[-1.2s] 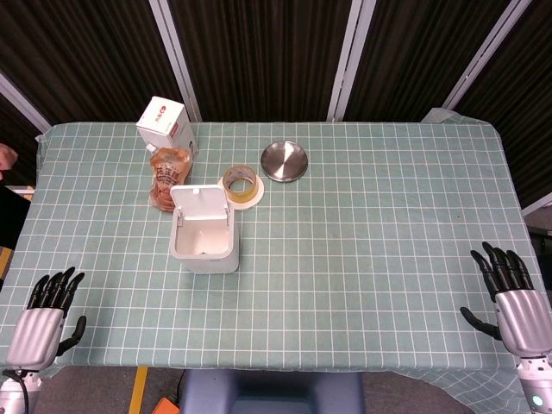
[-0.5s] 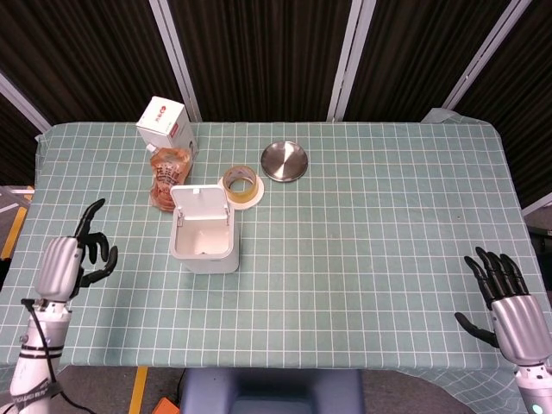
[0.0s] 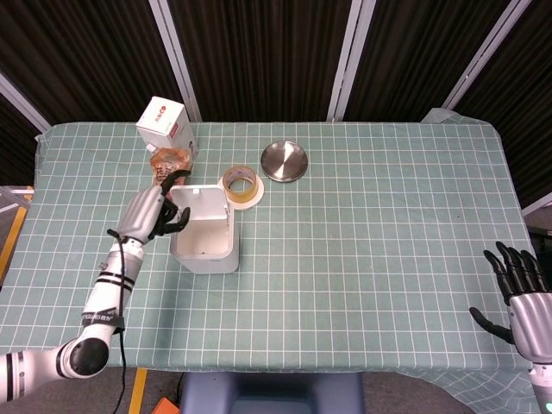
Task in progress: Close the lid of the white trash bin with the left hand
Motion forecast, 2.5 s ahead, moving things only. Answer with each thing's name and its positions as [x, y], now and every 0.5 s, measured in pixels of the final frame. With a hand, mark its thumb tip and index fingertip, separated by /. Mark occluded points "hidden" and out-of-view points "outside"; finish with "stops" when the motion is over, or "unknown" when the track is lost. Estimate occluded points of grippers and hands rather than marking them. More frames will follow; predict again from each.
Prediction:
white trash bin lid: [201, 202] [200, 205] [199, 221] [201, 229] stops
left hand: [188, 209]/[189, 173] [213, 220]/[217, 186] [202, 252]/[211, 216] [197, 271]/[208, 233] [188, 275]/[201, 232] [95, 312]/[96, 266]

